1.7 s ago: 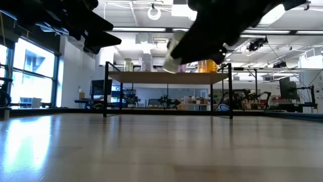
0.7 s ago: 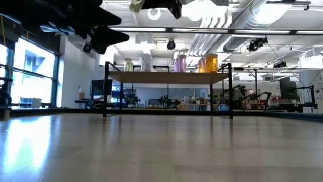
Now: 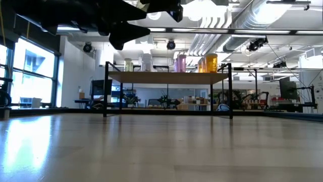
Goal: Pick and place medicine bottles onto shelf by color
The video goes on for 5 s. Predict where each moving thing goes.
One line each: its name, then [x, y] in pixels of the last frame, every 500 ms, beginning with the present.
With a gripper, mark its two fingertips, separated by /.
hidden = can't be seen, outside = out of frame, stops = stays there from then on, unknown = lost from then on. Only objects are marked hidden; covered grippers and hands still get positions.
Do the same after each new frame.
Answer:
pale green medicine bottle: [145, 3] [146, 5] [146, 7] [147, 9] [148, 9] [148, 11] [146, 17] [135, 33] [129, 43] [124, 46] [122, 42]
robot's left gripper: [150, 31]/[147, 16] [155, 20]/[151, 3] [153, 27]/[150, 13] [153, 26]/[151, 16] [152, 23]/[151, 18] [152, 23]/[151, 18] [151, 29]/[150, 25] [139, 46]/[138, 42] [129, 58]/[130, 55] [128, 61]/[128, 59] [126, 50]/[127, 47]
robot's right gripper: [143, 6]/[145, 12] [147, 12]/[148, 17] [146, 10]/[147, 16] [147, 12]/[148, 17] [148, 12]/[149, 18] [148, 11]/[149, 18] [161, 24]/[163, 36] [158, 23]/[161, 33] outside/[144, 6] outside outside

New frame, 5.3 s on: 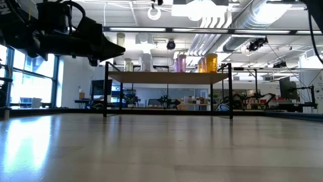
pale green medicine bottle: [121, 43] [121, 45] [121, 47] [120, 46] [120, 44] [120, 44] [120, 44] [121, 44] [125, 42] [129, 41] [126, 48]
robot's left gripper: [124, 52]/[126, 50] [124, 56]/[125, 55] [124, 57]/[125, 55] [124, 57]/[125, 55] [124, 54]/[125, 52] [124, 54]/[125, 53] [124, 54]/[125, 53] [123, 55]/[126, 53] [121, 56]/[125, 52] [118, 48]/[122, 43] [111, 35]/[114, 29]
robot's right gripper: outside [119, 18]/[121, 23] [118, 31]/[120, 36] [117, 35]/[120, 40] [117, 36]/[120, 41] [118, 37]/[120, 40] [118, 37]/[120, 40] [119, 38]/[120, 41] [124, 36]/[125, 39] [127, 32]/[129, 35] [121, 42]/[124, 45]

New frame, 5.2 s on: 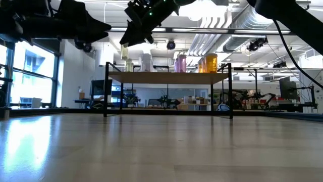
pale green medicine bottle: [125, 51] [121, 62] [124, 64] stops
robot's left gripper: [109, 34]/[112, 28] [108, 33]/[110, 27] [107, 33]/[110, 27] [107, 33]/[110, 27] [107, 33]/[110, 27] [108, 36]/[110, 30] [104, 32]/[106, 25] [101, 31]/[102, 25] [102, 40]/[102, 33] [98, 47]/[97, 39] [92, 39]/[88, 29]
robot's right gripper: [122, 43]/[125, 46] [118, 54]/[121, 56] [121, 58]/[124, 59] [122, 60]/[126, 62] [122, 53]/[127, 55] [132, 36]/[136, 39] [153, 38]/[154, 42] [176, 30]/[177, 34] [207, 30]/[207, 34] [230, 35]/[229, 40] [243, 46]/[241, 51]

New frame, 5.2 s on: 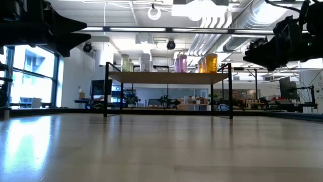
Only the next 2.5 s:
robot's left gripper: [91, 36]/[87, 26] [89, 46]/[88, 40] [89, 49]/[88, 43] stops

